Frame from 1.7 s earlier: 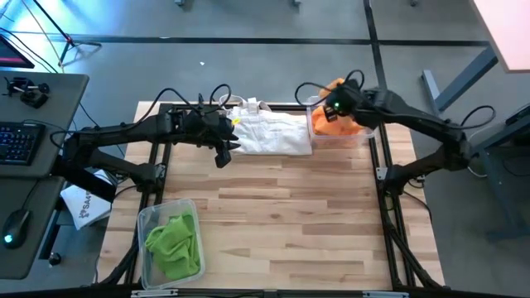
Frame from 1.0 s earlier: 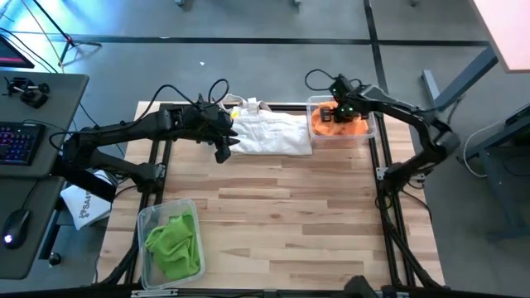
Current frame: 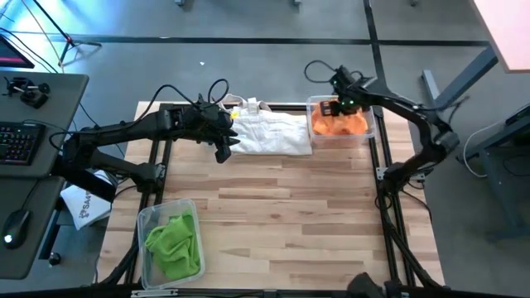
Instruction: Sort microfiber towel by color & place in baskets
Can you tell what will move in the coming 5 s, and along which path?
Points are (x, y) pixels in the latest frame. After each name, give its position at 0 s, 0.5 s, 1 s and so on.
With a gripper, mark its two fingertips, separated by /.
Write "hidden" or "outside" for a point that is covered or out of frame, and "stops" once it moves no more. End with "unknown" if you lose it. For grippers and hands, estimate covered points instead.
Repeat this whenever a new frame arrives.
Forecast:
robot's left gripper: (237, 135)/(239, 141) (237, 135)/(239, 141) (229, 142)/(229, 142) (225, 163)/(225, 163) (217, 165)/(217, 165) (211, 168)/(211, 168) (207, 165)/(207, 165) (211, 164)/(211, 164) (211, 175)/(211, 175) stops
robot's right gripper: (333, 115)/(340, 114) (336, 108)/(343, 108) (337, 128)/(338, 128) (318, 143)/(319, 143) (317, 143)/(317, 143) (318, 142)/(318, 142) (318, 142)/(318, 142) (318, 142)/(318, 142) (319, 140)/(319, 140) (319, 140)/(319, 140) (319, 149)/(319, 149)

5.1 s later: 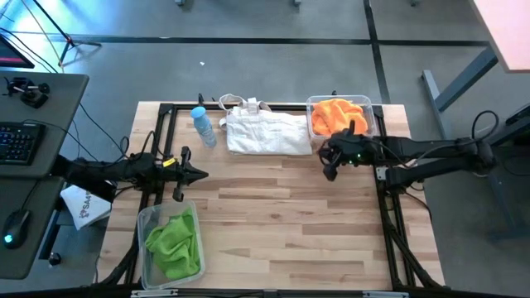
robot's right gripper: (318, 152)/(318, 152) (314, 171)/(314, 171) (322, 169)/(322, 169) (334, 176)/(334, 176) stops

